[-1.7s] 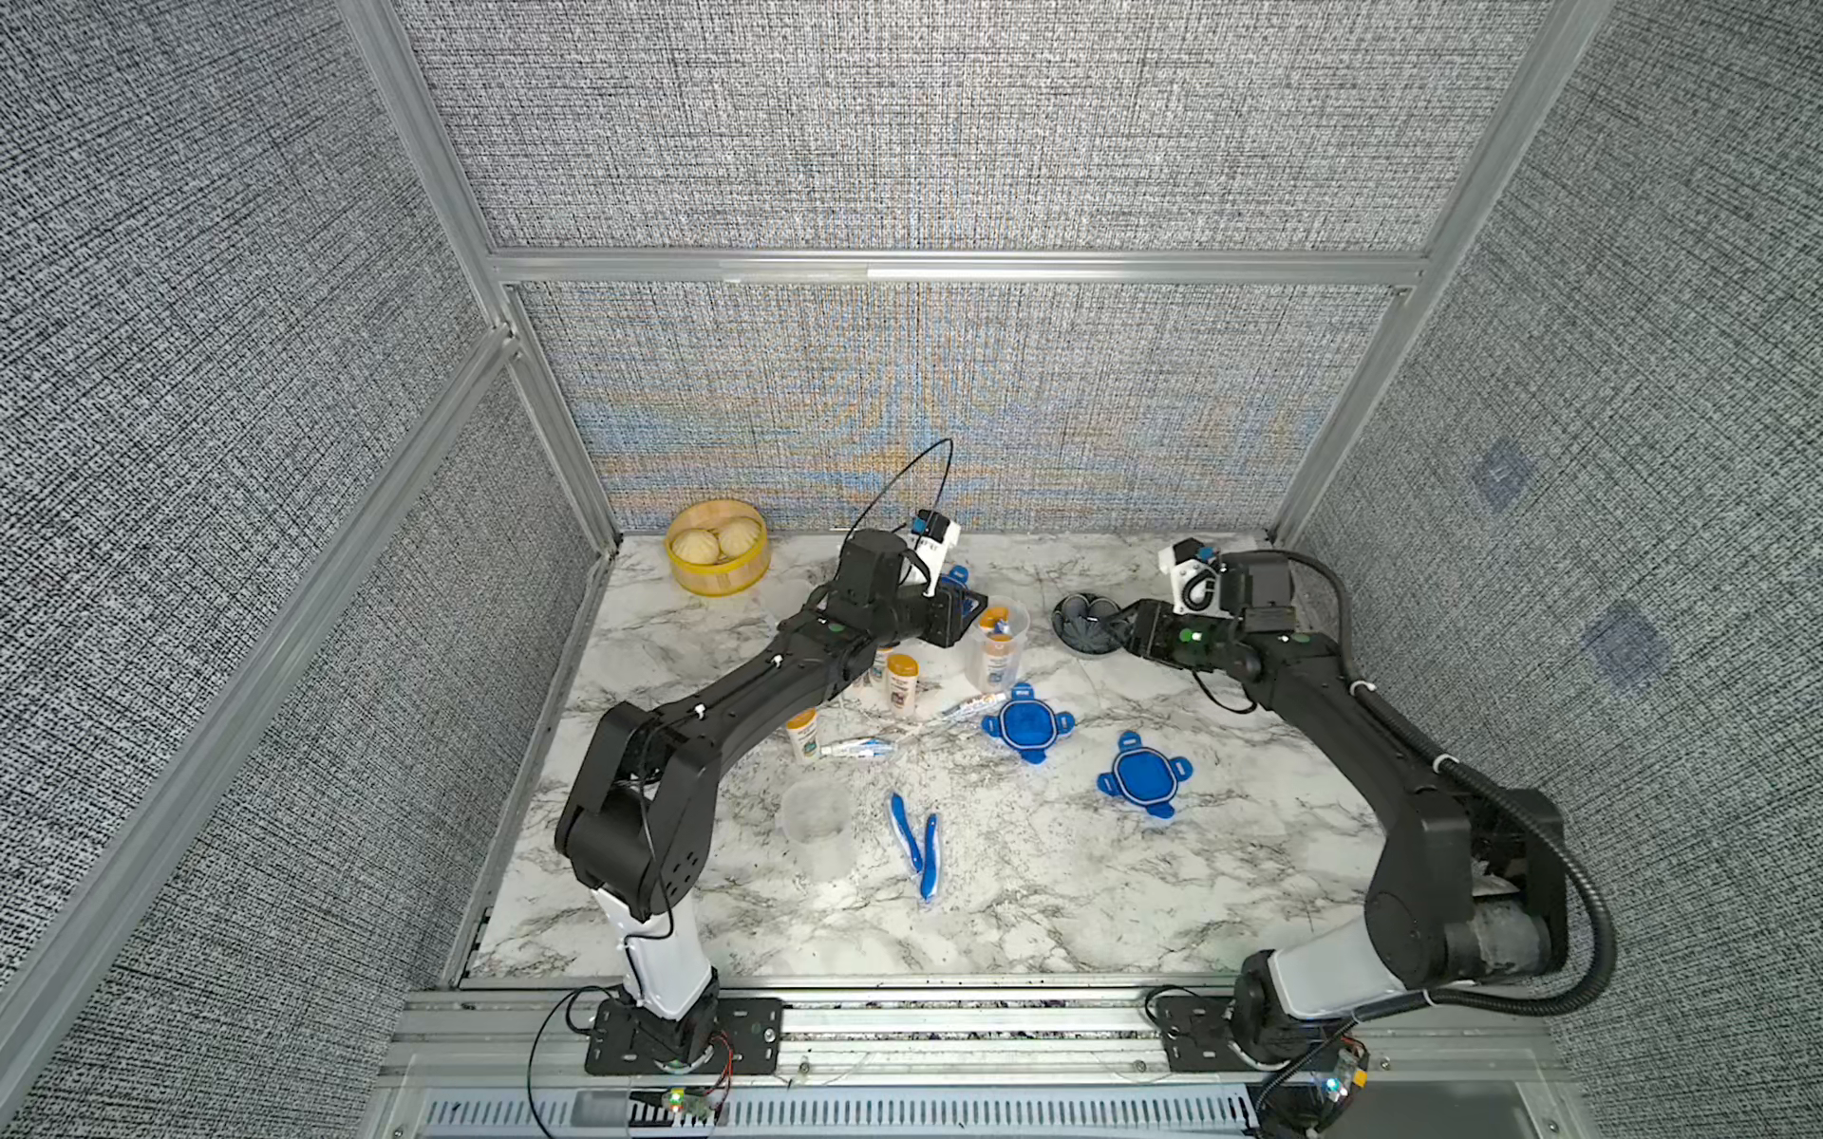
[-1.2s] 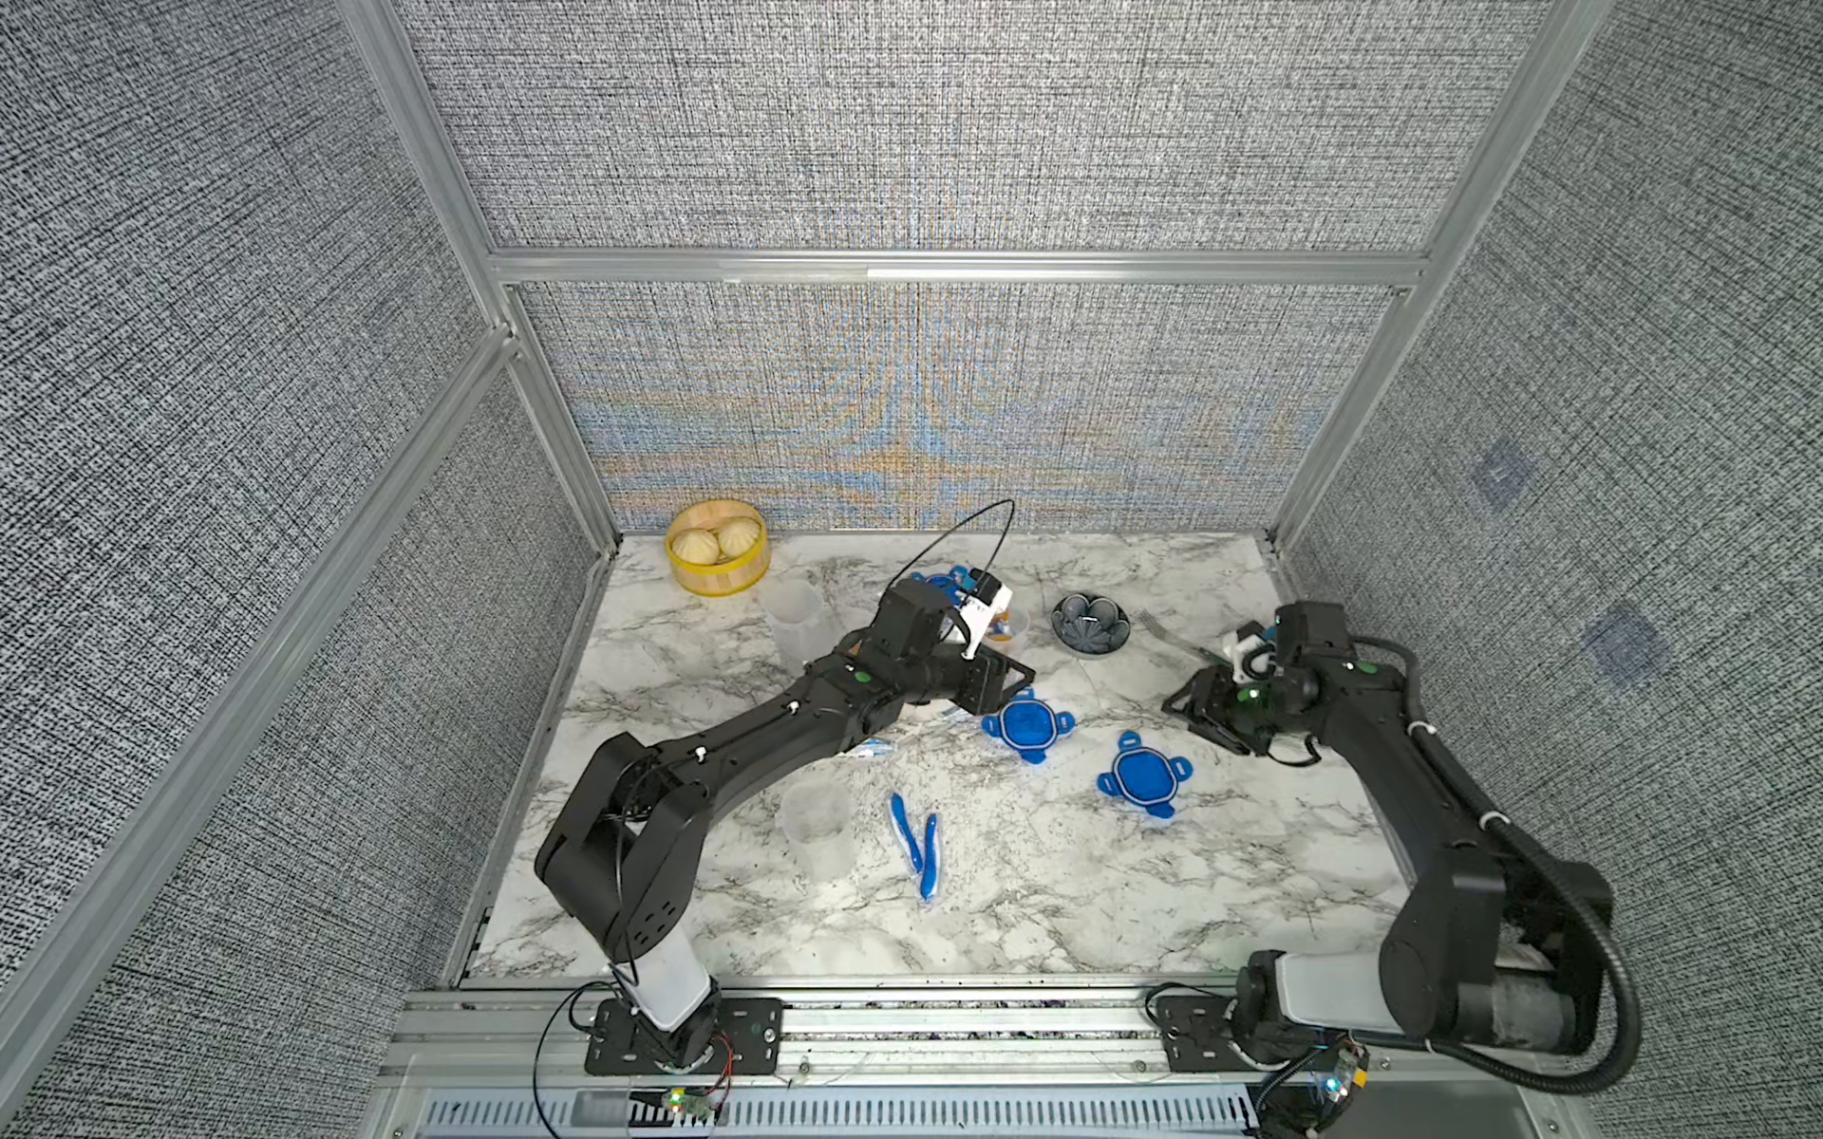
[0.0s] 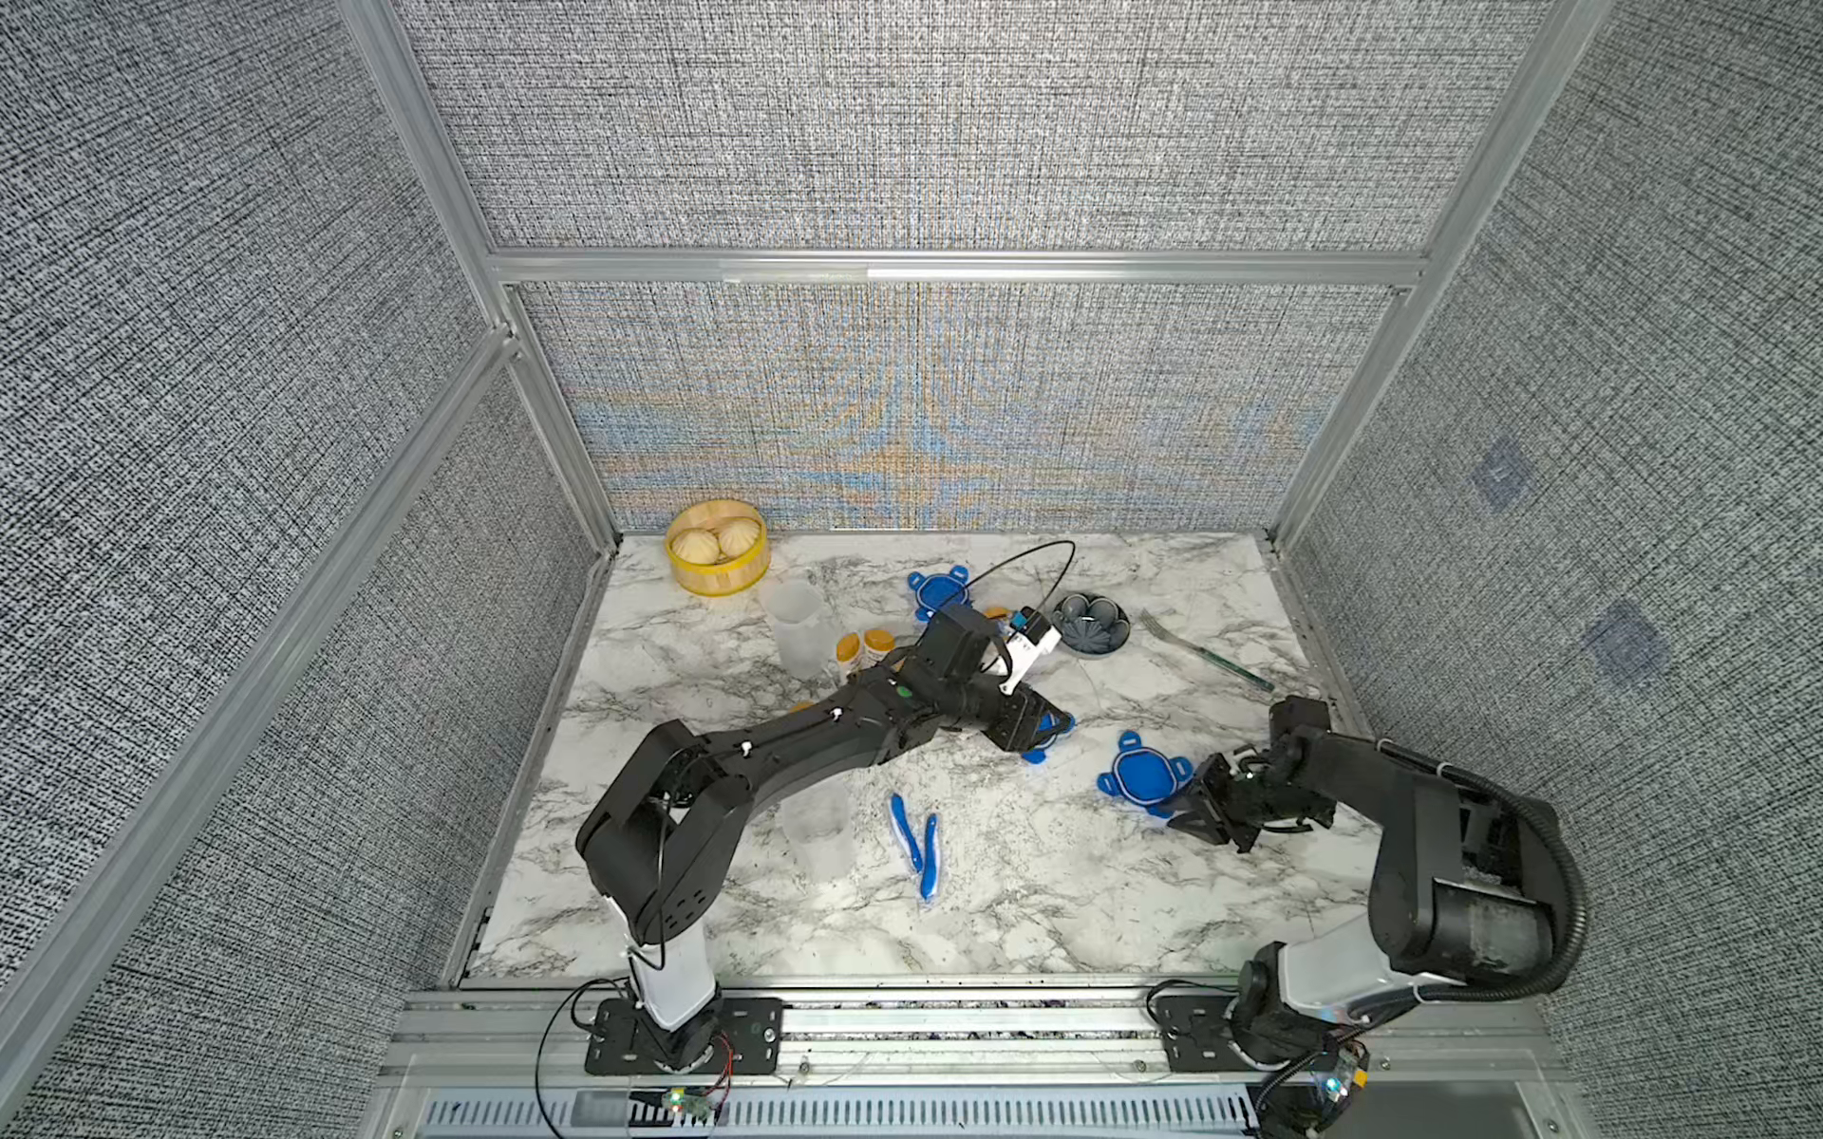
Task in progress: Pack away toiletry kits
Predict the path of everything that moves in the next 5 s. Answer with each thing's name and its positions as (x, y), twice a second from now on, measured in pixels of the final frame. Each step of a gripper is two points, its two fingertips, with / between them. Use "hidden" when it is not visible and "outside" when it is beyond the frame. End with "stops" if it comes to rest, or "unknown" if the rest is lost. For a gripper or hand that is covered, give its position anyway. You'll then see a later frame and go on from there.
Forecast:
blue clip lid: (1142, 775) (1164, 758) (1106, 663) (1028, 550) (1024, 559) (1017, 565) (1010, 545) (1013, 528) (1024, 537) (1029, 562) (1023, 587)
robot's left gripper: (1044, 705)/(1068, 723) (1053, 709)/(1074, 728) (976, 587)/(1013, 620) (952, 540)/(990, 593) (970, 529)/(994, 574) (991, 544)/(1001, 565) (995, 551)/(998, 557) (1003, 526)/(1006, 532) (1014, 540)/(1016, 546) (1024, 547)/(1026, 555) (933, 517)/(968, 567)
robot's right gripper: (1158, 807)/(1168, 823) (1172, 793)/(1173, 794) (1148, 593)/(1149, 593) (1078, 552)/(1079, 551) (1068, 555)/(1068, 554) (1060, 555)/(1061, 554) (1049, 553)/(1062, 528) (1061, 558)/(1074, 577) (1055, 525)/(1054, 552) (1045, 544)/(1045, 546) (1037, 587)/(1038, 590)

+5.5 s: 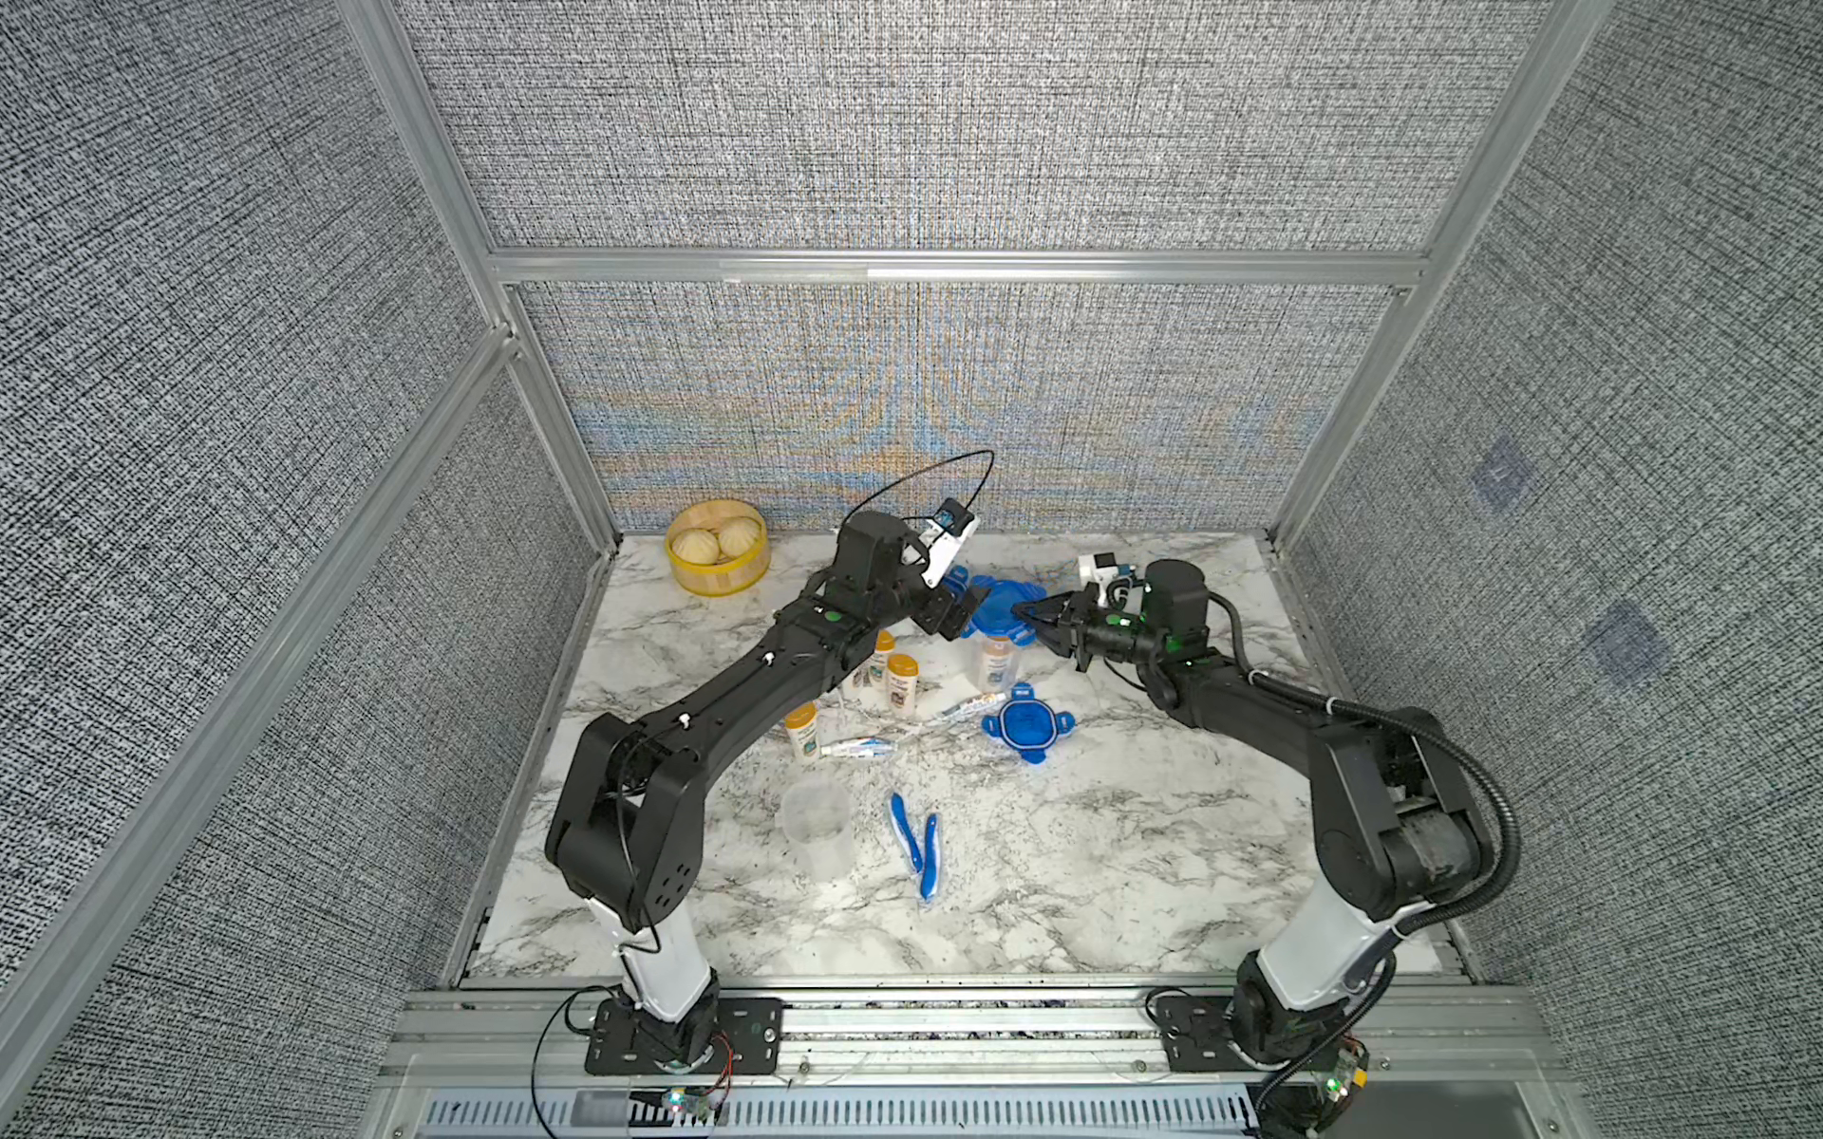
robot's left gripper: (934, 543)/(986, 588) (940, 560)/(985, 594) (942, 574)/(977, 600) (944, 577)/(977, 601) (945, 577)/(977, 602) (949, 580)/(982, 605) (950, 580)/(993, 614) (959, 583)/(996, 618) (923, 557)/(970, 591) (881, 583)/(932, 610) (881, 584)/(932, 610)
robot's right gripper: (1014, 608)/(1014, 611) (1008, 611)/(1009, 614) (1011, 616)/(1012, 619) (1012, 617)/(1012, 620) (1020, 608)/(1024, 624) (1050, 609)/(1070, 627) (1048, 605)/(1098, 613) (1032, 614)/(1087, 607) (993, 617)/(1045, 596) (978, 621)/(1032, 595) (972, 623)/(1025, 599)

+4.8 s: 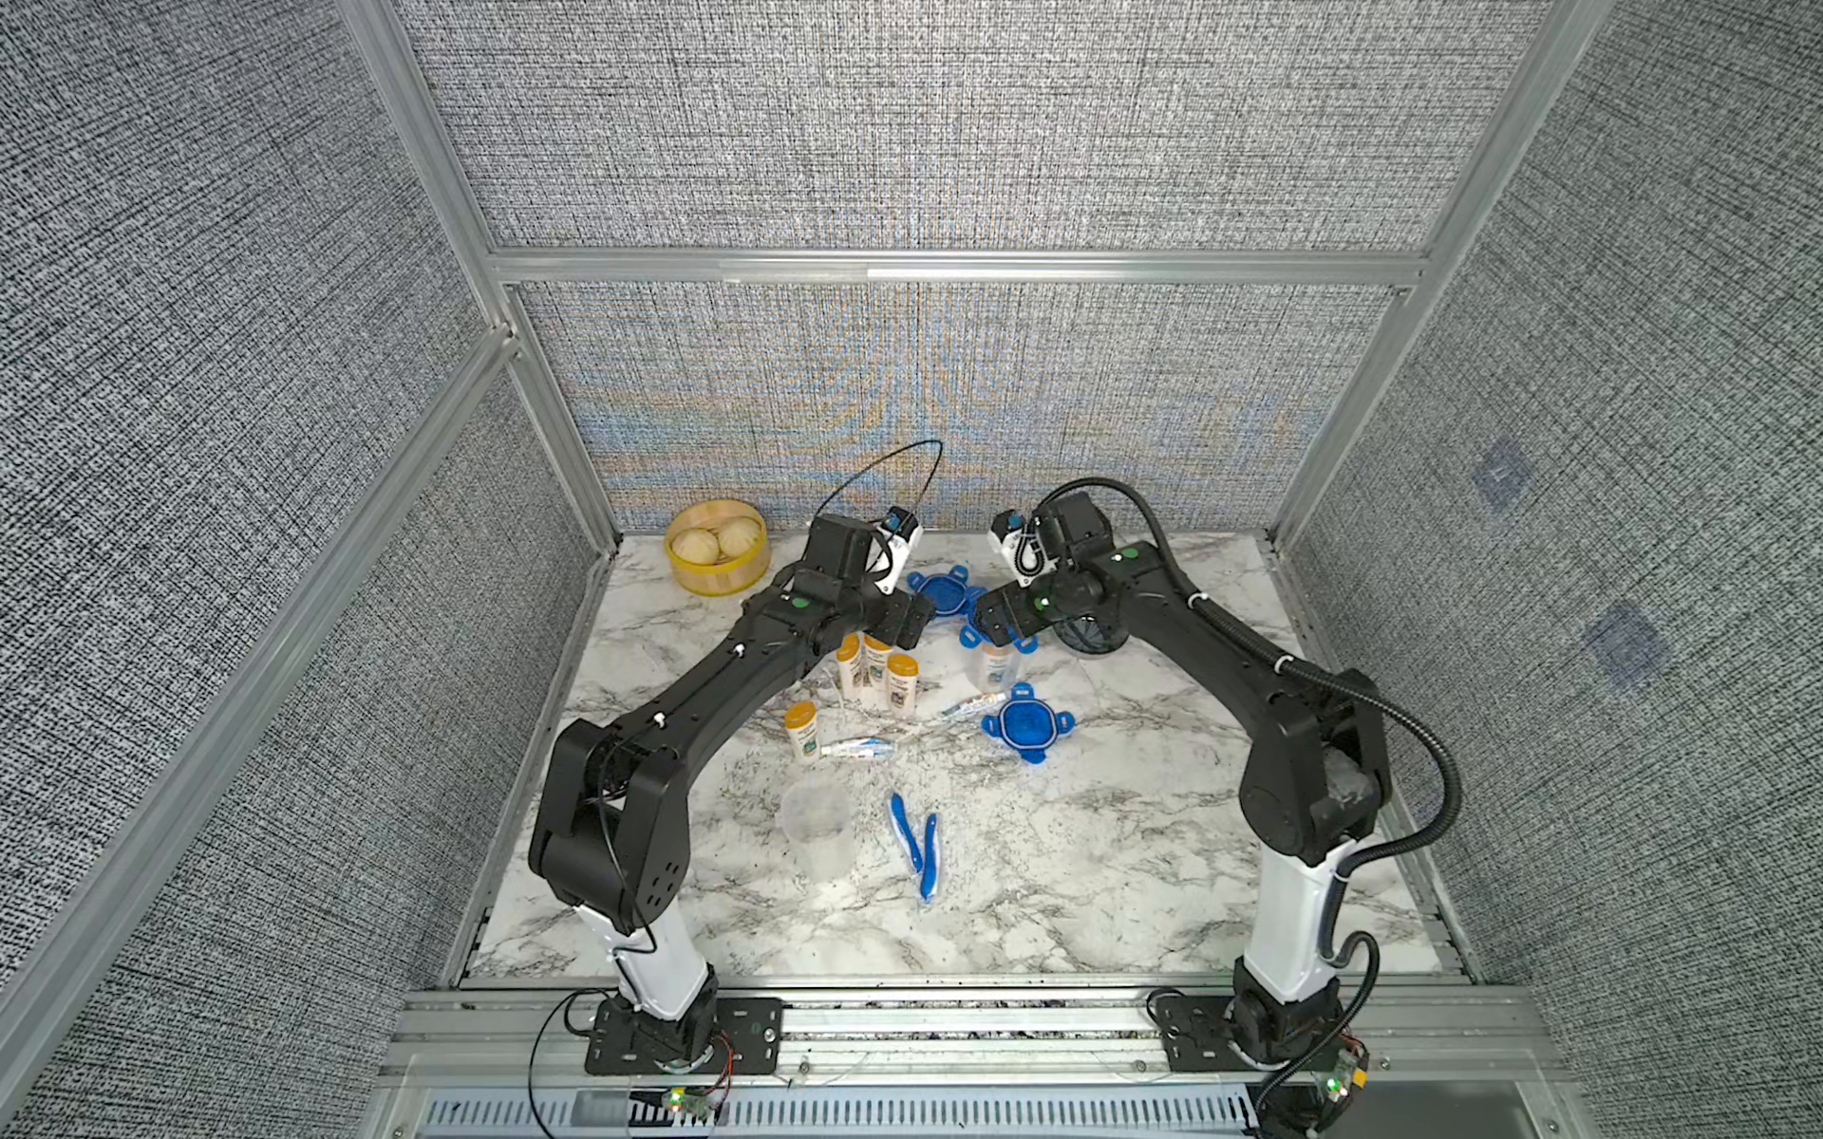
robot's left gripper: (881, 582)/(932, 609) (879, 583)/(930, 609) (878, 584)/(929, 609) (884, 573)/(935, 600) (971, 557)/(1015, 606) (984, 578)/(1028, 625) (983, 589)/(1026, 636) (982, 602)/(1018, 643) (981, 601)/(1019, 643) (956, 579)/(1004, 626) (842, 615)/(901, 631)
robot's right gripper: (977, 622)/(1031, 598) (971, 627)/(1025, 605) (975, 630)/(1021, 609) (973, 634)/(1027, 610) (1062, 592)/(1122, 594) (1098, 600)/(1153, 614) (1101, 599)/(1154, 614) (1101, 601)/(1154, 615) (1103, 603)/(1156, 617) (1096, 612)/(1150, 622) (1051, 642)/(1081, 646)

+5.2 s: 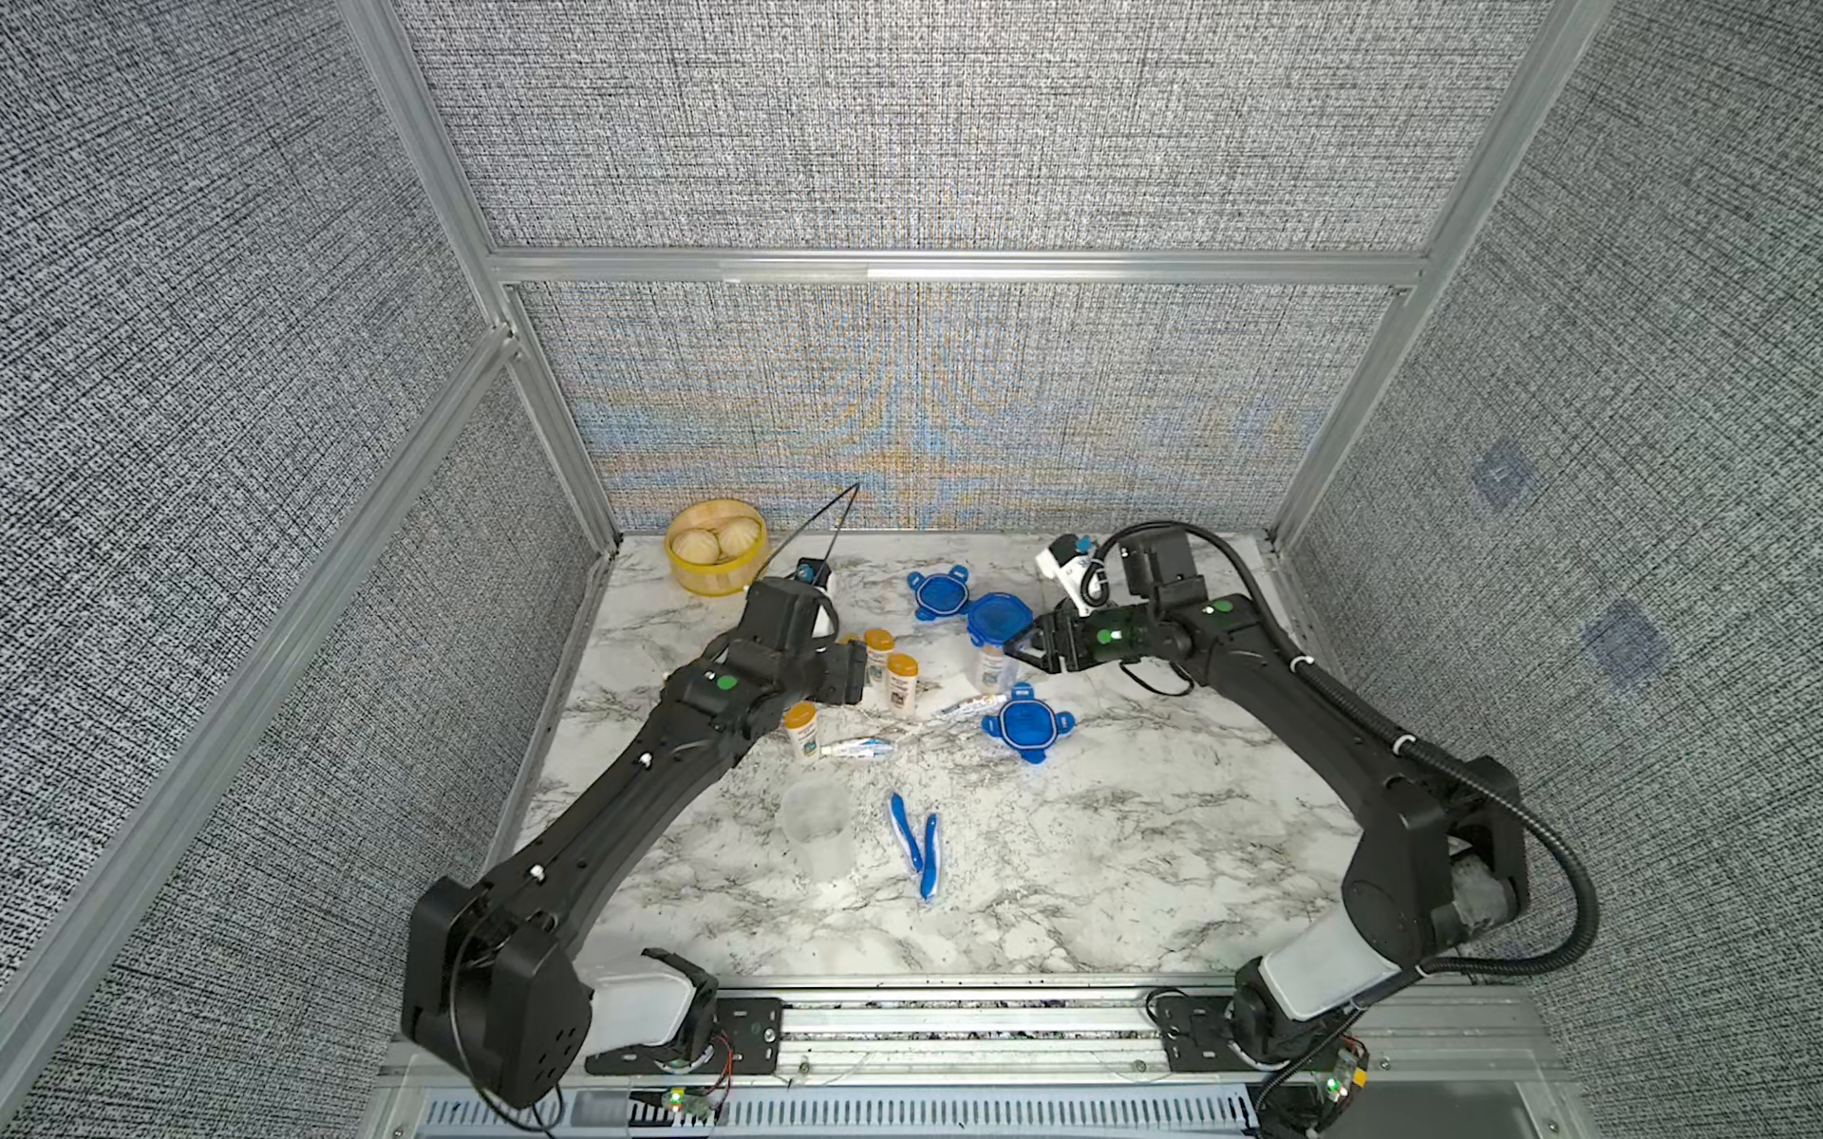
small bottle with orange cap: (900, 683) (900, 683) (900, 683) (908, 685) (895, 718) (846, 780) (830, 801) stops
robot's left gripper: (803, 649)/(862, 658) (750, 701)/(806, 698) (749, 751)/(797, 746) (747, 774)/(788, 766) (742, 784)/(780, 775) (742, 790)/(779, 780) (743, 803)/(779, 793) (754, 798)/(787, 788) (767, 803)/(797, 792) (774, 791)/(803, 780) (777, 741)/(808, 738)
robot's right gripper: (1006, 648)/(1031, 642) (928, 671)/(947, 647) (899, 675)/(913, 654) (909, 676)/(913, 669) (914, 711)/(917, 699) (853, 768)/(853, 755) (831, 800)/(832, 786) (827, 811)/(828, 798) (833, 803)/(835, 790) (831, 805)/(835, 768) (900, 704)/(917, 673)

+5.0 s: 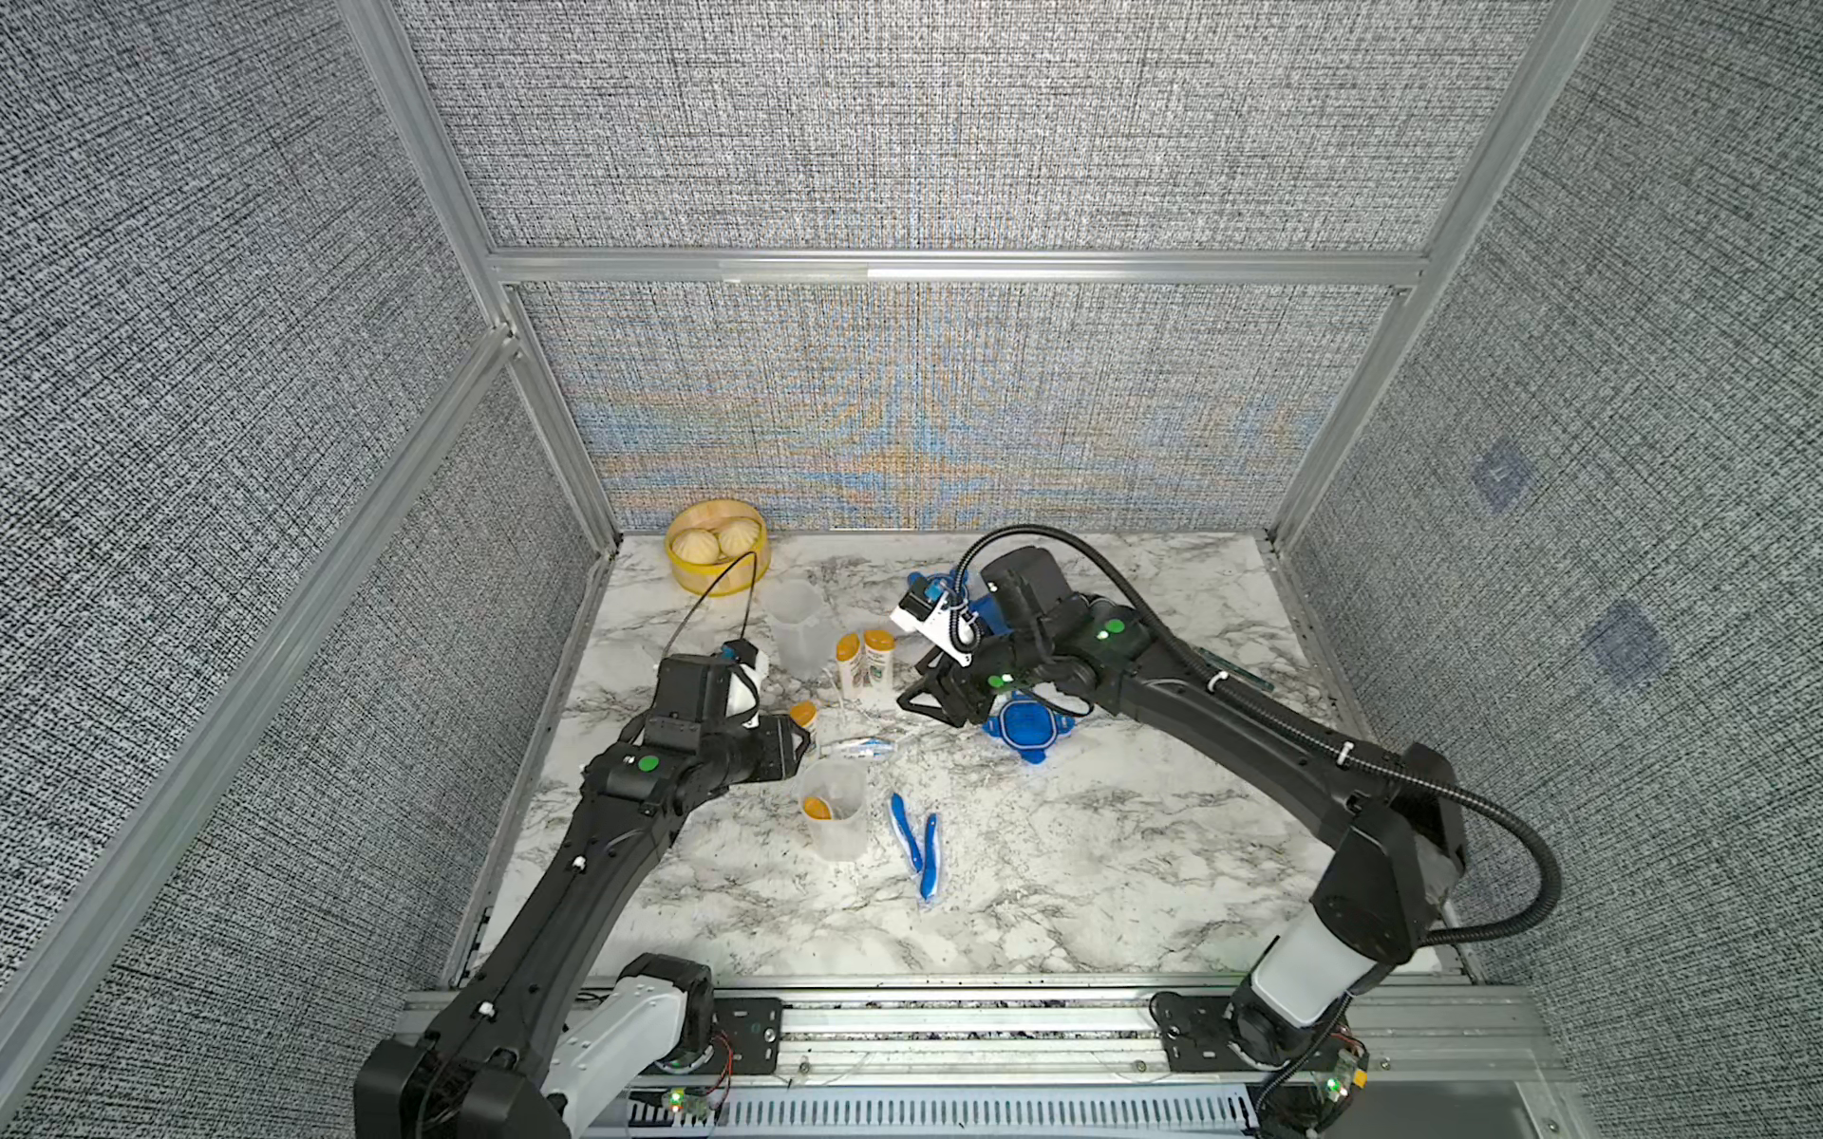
small bottle with orange cap: (803, 729) (803, 729) (803, 729) (806, 729) (814, 720) (826, 733) (840, 762) (849, 786) (852, 799) stops
robot's left gripper: (777, 741)/(808, 738) (790, 689)/(826, 702) (795, 705)/(821, 719) (799, 718)/(813, 726) (793, 679)/(808, 690) (800, 725)/(812, 742) (827, 748)/(837, 763) (842, 772)/(851, 786) (843, 783)/(861, 807) (837, 744)/(868, 775) (792, 738)/(839, 758)
robot's right gripper: (900, 704)/(917, 673) (946, 694)/(964, 668) (953, 697)/(968, 676) (955, 696)/(970, 676) (961, 694)/(977, 675) (970, 691)/(985, 673) (971, 692)/(986, 674) (972, 694)/(987, 677) (972, 694)/(987, 676) (975, 686)/(994, 672) (956, 724)/(975, 703)

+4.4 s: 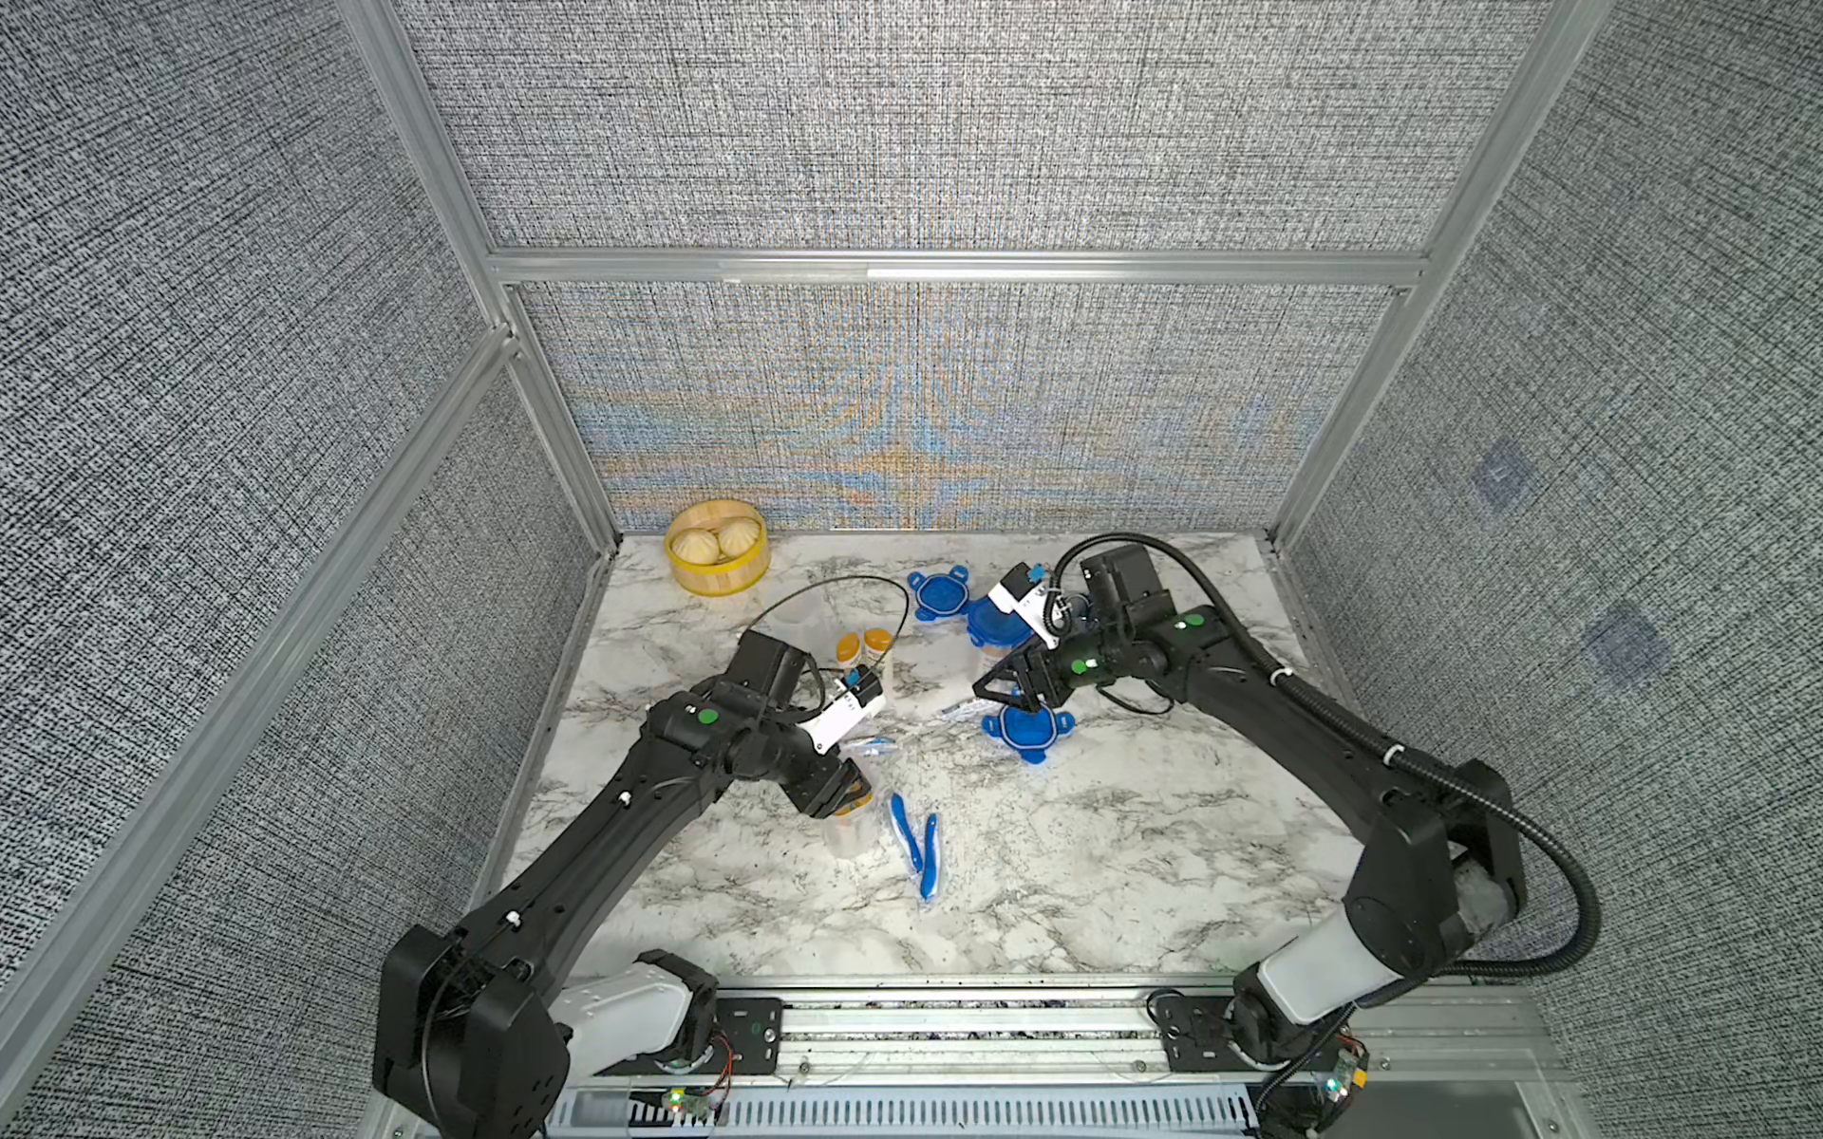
small white toothpaste tube: (963, 706) (963, 706) (963, 706) hidden hidden hidden hidden (869, 746) (857, 755) (851, 769) (845, 783)
robot's left gripper: (838, 756)/(866, 790) (798, 736)/(844, 758) (787, 747)/(835, 761) (787, 739)/(833, 755) (787, 728)/(833, 745) (783, 725)/(829, 742) (770, 713)/(815, 725) stops
robot's right gripper: (975, 690)/(993, 674) (961, 715)/(981, 695) (966, 757)/(973, 732) (940, 727)/(942, 702) (942, 720)/(942, 710) (944, 699)/(944, 699) (911, 671)/(911, 670) (861, 719)/(861, 718) (835, 723)/(835, 722) (825, 732)/(825, 731) (850, 729)/(858, 690)

